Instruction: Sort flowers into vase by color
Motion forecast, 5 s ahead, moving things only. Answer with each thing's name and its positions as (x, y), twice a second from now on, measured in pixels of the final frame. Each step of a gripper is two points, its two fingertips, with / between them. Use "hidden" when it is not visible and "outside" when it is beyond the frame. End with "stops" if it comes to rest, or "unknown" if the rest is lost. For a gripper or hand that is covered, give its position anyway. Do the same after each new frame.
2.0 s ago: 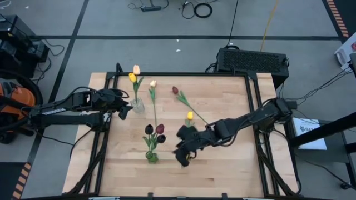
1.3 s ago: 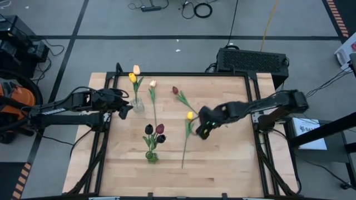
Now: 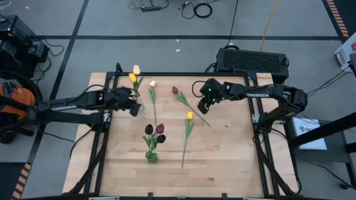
robot's left gripper: (135, 101)/(140, 105) (146, 105)/(151, 108) (158, 100)/(163, 104) (153, 97)/(158, 101) (145, 98)/(149, 102) (124, 70)/(130, 73) (121, 42)/(128, 43) (124, 44)/(131, 45) (126, 64)/(132, 64) (122, 63)/(129, 64) (117, 45)/(124, 45)
robot's right gripper: (199, 103)/(200, 101) (199, 102)/(200, 101) (199, 102)/(200, 101) (199, 103)/(200, 101) (198, 102)/(199, 100) (197, 102)/(199, 100) (197, 101)/(199, 100) (197, 101)/(199, 100) (197, 101)/(199, 100) (195, 100)/(197, 99) (192, 98)/(193, 96)

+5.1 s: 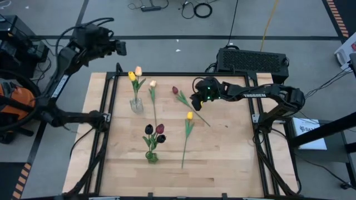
cream white tulip: (154, 99) (154, 99) (154, 99) (156, 99) (164, 99) (167, 100) (168, 100) (168, 100) (168, 100) (168, 100) (169, 104)
robot's left gripper: (118, 43)/(125, 44) (126, 54)/(132, 57) (119, 55)/(125, 59) (118, 57)/(124, 61) (117, 56)/(124, 61) (117, 56)/(124, 61) (118, 58)/(124, 62) stops
robot's right gripper: (190, 98)/(191, 96) (165, 103)/(165, 103) (151, 112)/(151, 112) (161, 115)/(161, 115) (181, 112)/(181, 112) (170, 103)/(170, 103) (164, 103)/(166, 98) (163, 102)/(166, 96) (168, 103)/(171, 98) (172, 106)/(173, 103) (177, 108)/(177, 108)

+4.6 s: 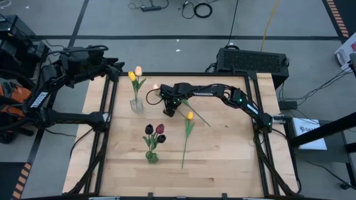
cream white tulip: (168, 100) (170, 103) (182, 81) (192, 64) (182, 62) (171, 68) (170, 69) (162, 69) (140, 68) (119, 67) (119, 76)
yellow tulip: (187, 133) (194, 132) stops
robot's left gripper: (117, 60)/(123, 63) (117, 60)/(123, 63) (119, 60)/(125, 64) (137, 59)/(140, 63) (164, 67)/(166, 74) (172, 68)/(174, 75) (173, 70)/(173, 71) (173, 72)/(173, 72) (153, 64)/(153, 64) (124, 68)/(125, 68) (121, 74)/(121, 74)
robot's right gripper: (173, 108)/(173, 107) (177, 105)/(177, 105) (188, 89)/(188, 89) (199, 75)/(199, 75) (182, 79)/(182, 79) (174, 84)/(174, 84) (174, 85)/(174, 85) (174, 86)/(174, 83) (189, 84)/(190, 78) (195, 84)/(198, 78) (191, 84)/(195, 78)

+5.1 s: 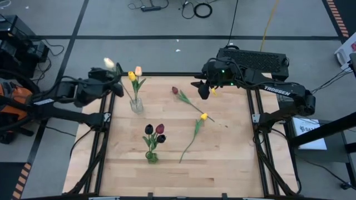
cream white tulip: (118, 78) (118, 80) (126, 87) (129, 91) (133, 93) (137, 92) stops
dark red tulip: (189, 102) (189, 102) (189, 102) (189, 102) (189, 102) (189, 102) (189, 102) (189, 102) (189, 102) (192, 96) (206, 91)
robot's left gripper: (120, 75)/(120, 75) (120, 77)/(120, 77) (126, 83)/(127, 83) (129, 87)/(130, 87) (130, 94)/(134, 96) (129, 103)/(132, 105) (128, 93)/(129, 96) (128, 90)/(130, 94) (128, 89)/(130, 92) (130, 86)/(133, 90) (135, 90)/(137, 93)
robot's right gripper: (191, 83)/(194, 78) (190, 82)/(193, 76) (189, 80)/(192, 74) (188, 79)/(191, 73) (188, 78)/(191, 73) (188, 79)/(191, 73) (201, 93)/(205, 90) (187, 101)/(190, 98) (183, 104)/(186, 99) (187, 99)/(187, 99) (203, 84)/(203, 83)

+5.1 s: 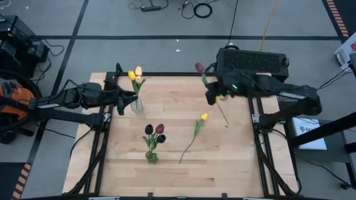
dark red tulip: (210, 89) (204, 114) (199, 135) (192, 144) (175, 149) (168, 145) (164, 139) (163, 137) (163, 136) (164, 135) (148, 127)
robot's left gripper: (136, 93)/(138, 97) (139, 113)/(137, 118) (140, 134)/(139, 139) (159, 152)/(158, 157) (162, 154)/(161, 159) (164, 148)/(162, 161) (169, 142)/(167, 154) (174, 138)/(173, 150) (173, 144)/(173, 145) (173, 145)/(173, 145) (161, 138)/(161, 138)
robot's right gripper: (206, 85)/(206, 85) (199, 116)/(199, 115) (199, 136)/(199, 136) (193, 147)/(193, 147) (174, 155)/(174, 155) (169, 149)/(169, 149) (166, 143)/(166, 143) (164, 140)/(164, 140) (164, 140)/(164, 140) (164, 142)/(164, 138) (177, 139)/(177, 129)

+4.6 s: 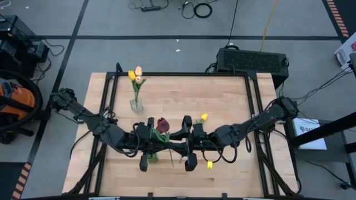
dark red tulip: (164, 135) (144, 124) (120, 120) (111, 140) (120, 147) (125, 146) (129, 146) (134, 147) (140, 152) (143, 156) (142, 158)
robot's left gripper: (173, 145)/(173, 145) (155, 134)/(155, 134) (130, 128)/(130, 128) (122, 143)/(122, 144) (133, 147)/(133, 147) (137, 147)/(137, 148) (141, 145)/(141, 146) (142, 147)/(143, 147) (147, 151)/(147, 152) (149, 154)/(150, 156) (148, 157)/(150, 159)
robot's right gripper: (164, 143)/(164, 137) (183, 137)/(184, 128) (205, 131)/(209, 127) (205, 135)/(208, 132) (202, 136)/(205, 133) (201, 137)/(204, 134) (200, 138)/(203, 135) (200, 138)/(203, 134) (198, 138)/(201, 135) stops

